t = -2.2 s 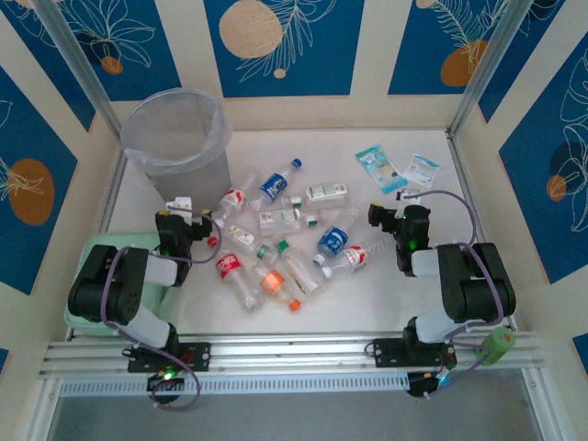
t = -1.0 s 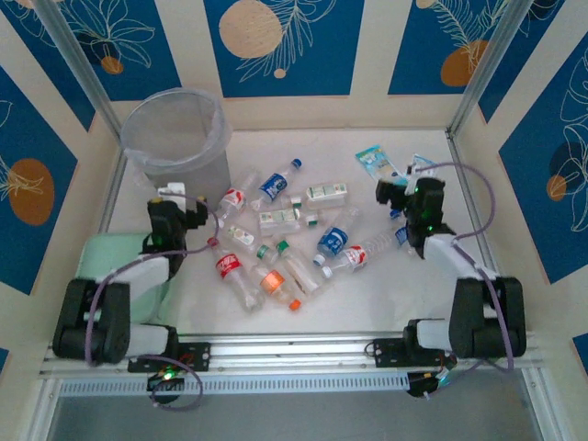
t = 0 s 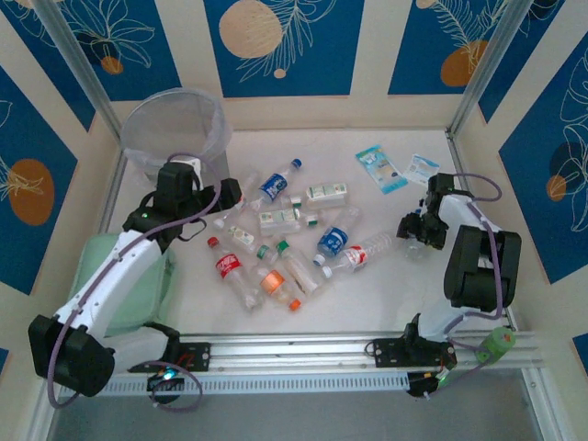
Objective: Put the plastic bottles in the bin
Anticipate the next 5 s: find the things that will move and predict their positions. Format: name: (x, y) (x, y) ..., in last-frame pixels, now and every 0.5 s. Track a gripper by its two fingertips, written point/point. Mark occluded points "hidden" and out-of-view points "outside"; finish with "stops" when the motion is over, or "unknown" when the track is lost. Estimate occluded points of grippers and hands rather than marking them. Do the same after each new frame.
small water bottle with blue cap: (413, 236) (371, 201) (325, 191) (312, 188) (274, 133) hidden hidden hidden hidden hidden hidden
robot's left gripper: (207, 192)/(236, 185) (242, 174)/(265, 165) (295, 173)/(311, 166) (311, 177)/(319, 174) (290, 122)/(298, 119) (159, 89)/(171, 83) (169, 139)/(182, 136) (166, 158)/(194, 154) (142, 121)/(175, 116) (187, 150)/(217, 148) (223, 151)/(250, 149)
robot's right gripper: (410, 239)/(432, 246) (408, 208)/(421, 213) (316, 203)/(322, 202) (308, 197)/(315, 196) (335, 184)/(354, 188) (378, 213)/(404, 234) (383, 218)/(409, 241) (370, 230)/(394, 255) (358, 242)/(379, 268) (350, 248)/(366, 269) (370, 246)/(381, 258)

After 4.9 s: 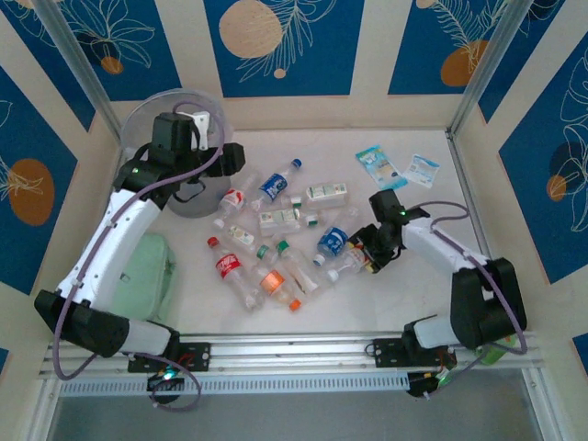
clear bottle with red and white label: (361, 256) (355, 210) (339, 187) (314, 180) (289, 148) (264, 116) (183, 103) (175, 120) (188, 148) (187, 154) (187, 154)
robot's left gripper: (213, 154)/(241, 152) (258, 154)/(283, 152) (298, 157)/(322, 156) (317, 169)/(337, 167) (321, 170)/(333, 169) (289, 113)/(301, 113) (167, 81)/(182, 79) (169, 112)/(183, 110) (178, 147)/(200, 145) (170, 134)/(202, 131) (157, 102)/(194, 101)
robot's right gripper: (358, 247)/(371, 264) (371, 213)/(382, 221) (322, 196)/(331, 198) (315, 191)/(322, 193) (310, 191)/(326, 195) (345, 195)/(366, 206) (350, 200)/(374, 215) (353, 206)/(378, 221) (358, 213)/(382, 230) (354, 230)/(375, 249) (327, 241)/(352, 258)

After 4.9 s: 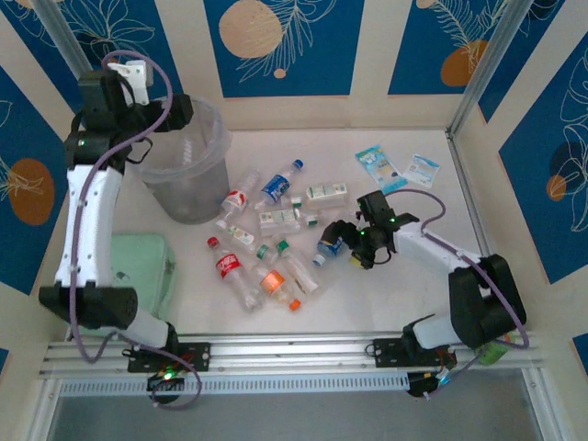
blue-label bottle with white cap: (336, 235) (336, 237) (341, 232) (357, 208) (339, 195) (326, 186) (269, 128) (177, 95) hidden hidden hidden
robot's left gripper: (150, 102)/(187, 100) (245, 169)/(276, 173) (294, 180)/(322, 182) (322, 176)/(344, 178) (333, 176)/(344, 177) (330, 178)/(339, 179) (246, 96)/(257, 96) (157, 80)/(169, 77) (184, 137)/(195, 137) (192, 157)/(212, 156) (182, 141)/(212, 142)
robot's right gripper: (329, 241)/(354, 258) (323, 238)/(343, 252) (335, 236)/(350, 245) (344, 216)/(356, 221) (324, 207)/(334, 207) (319, 206)/(341, 207) (337, 210)/(365, 211) (344, 214)/(374, 216) (349, 215)/(380, 220) (353, 211)/(383, 221) (361, 210)/(390, 222)

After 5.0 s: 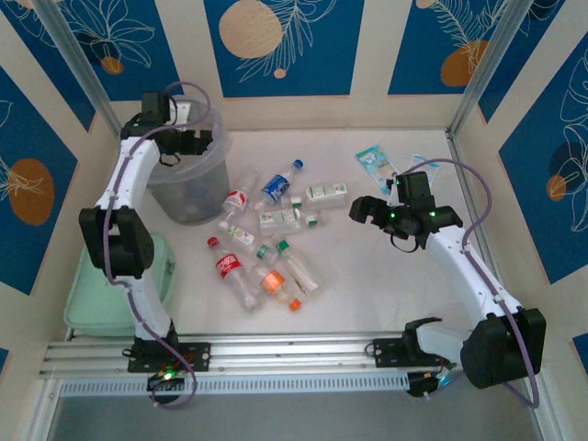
large clear bottle with green neck band: (299, 266) (299, 266) (299, 266) (299, 266) (309, 242) (330, 192) (312, 188) (305, 182) (280, 158) (167, 87) (170, 139)
robot's left gripper: (181, 141)/(212, 141) (158, 119)/(195, 121) (176, 157)/(209, 154) (179, 154)/(211, 150) (180, 151)/(211, 146) (220, 133)/(243, 124) (293, 147)/(311, 140) (304, 143)/(312, 140) (276, 107)/(284, 104) (134, 42)/(148, 38) (160, 101)/(173, 99)
robot's right gripper: (361, 210)/(390, 223) (330, 225)/(359, 231) (300, 284)/(328, 270) (301, 283)/(324, 271) (310, 273)/(326, 264) (330, 215)/(344, 215) (314, 203)/(325, 201) (308, 206)/(319, 203) (317, 197)/(343, 195) (327, 204)/(354, 204) (328, 209)/(355, 210)

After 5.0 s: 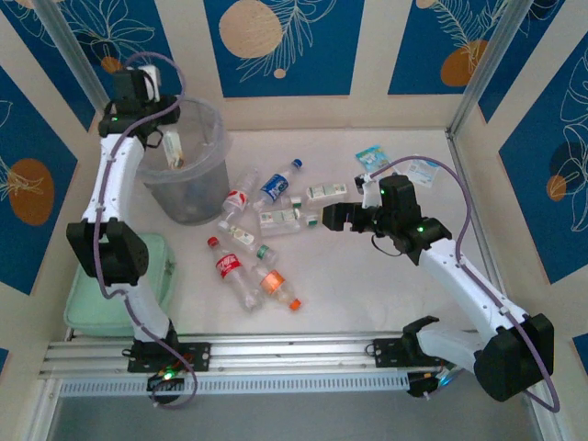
large clear bottle with green neck band: (170, 139) (184, 163) (188, 171) (188, 171) hidden hidden hidden (188, 171) stops
square tea bottle with white label: (318, 197) (318, 197) (318, 197) (318, 197) (318, 197) (321, 196) (344, 187) (345, 197) (335, 197) (337, 198) (327, 180)
robot's left gripper: (161, 103)/(173, 101) (181, 145)/(192, 144) (168, 148)/(200, 145) (146, 104)/(186, 104) (217, 134)/(254, 147) (235, 144)/(270, 156) (273, 147)/(304, 162) (329, 175)/(351, 194) (335, 183)/(349, 196) (337, 185)/(346, 193) (336, 185)/(344, 192)
robot's right gripper: (328, 209)/(355, 210) (326, 212)/(354, 213) (353, 204)/(375, 226) (346, 187)/(360, 216) (337, 183)/(348, 211) (342, 183)/(349, 201) (374, 166)/(384, 184) (355, 169)/(367, 177) (342, 169)/(352, 174) (344, 168)/(353, 174) (370, 169)/(384, 177)

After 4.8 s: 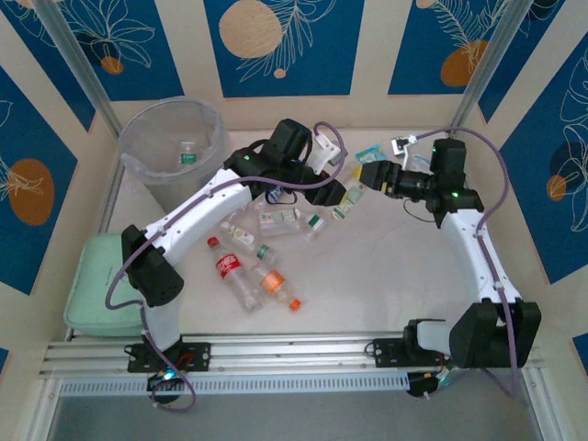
square tea bottle with white label: (339, 199) (309, 150) (195, 105) (187, 129) (192, 148) hidden hidden hidden hidden hidden hidden
square tea bottle with white label: (288, 221) (288, 221) (288, 221) (288, 221) (288, 221) (289, 222) (289, 222) (289, 222) (290, 223) (291, 224) (315, 215)
robot's left gripper: (338, 187)/(347, 195) (305, 136)/(315, 142) (171, 77)/(185, 77) (181, 124)/(192, 123) (194, 150)/(204, 149) (201, 141)/(216, 139) (183, 132)/(216, 133) (156, 115)/(195, 119) (224, 164)/(255, 174) (232, 169)/(263, 178) (286, 171)/(309, 185)
robot's right gripper: (355, 169)/(368, 177) (381, 169)/(397, 178) (375, 169)/(391, 179) (379, 173)/(397, 183) (382, 177)/(401, 188) (379, 181)/(400, 193) (348, 198)/(372, 208) (323, 218)/(333, 238) (304, 202)/(312, 223) (314, 205)/(319, 215) (350, 176)/(357, 182)

